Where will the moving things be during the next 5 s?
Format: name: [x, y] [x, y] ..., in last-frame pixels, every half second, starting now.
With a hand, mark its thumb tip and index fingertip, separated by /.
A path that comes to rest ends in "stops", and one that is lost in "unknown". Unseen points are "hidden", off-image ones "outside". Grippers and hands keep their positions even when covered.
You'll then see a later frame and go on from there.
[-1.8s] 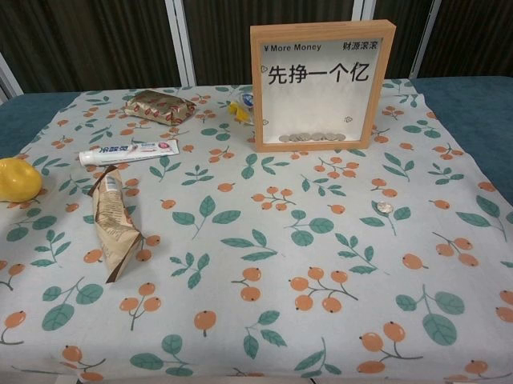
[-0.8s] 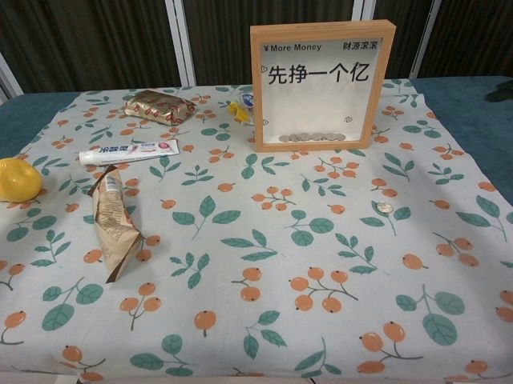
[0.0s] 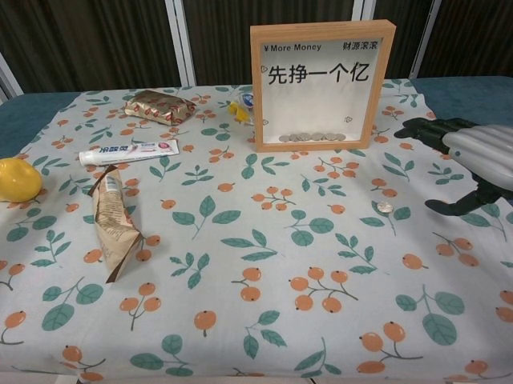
five-fingered robot hand: [426, 203]/[395, 134] [416, 215]/[394, 175] [408, 221]/[392, 192] [402, 221]/[389, 196] [398, 220]/[385, 200] [395, 218]/[382, 204] [394, 217]/[382, 206] [392, 215]/[387, 207] [391, 213]/[386, 203] [389, 211]/[383, 198] [387, 208]/[382, 197]

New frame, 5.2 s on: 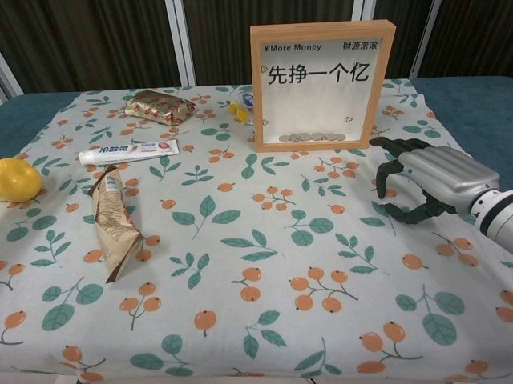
silver coin: [386, 206] [387, 200] [398, 162] [436, 20] hidden [344, 1] [335, 8] [329, 16] [329, 15] hidden [313, 137]
five-fingered robot hand: [386, 206]/[382, 198] [384, 200]/[386, 198] [397, 162]/[398, 159] [434, 18]/[437, 12] outside [344, 0]/[345, 0] [336, 7]/[337, 3] [331, 16]/[330, 12] [330, 16]/[329, 12] [328, 19]/[327, 10] outside

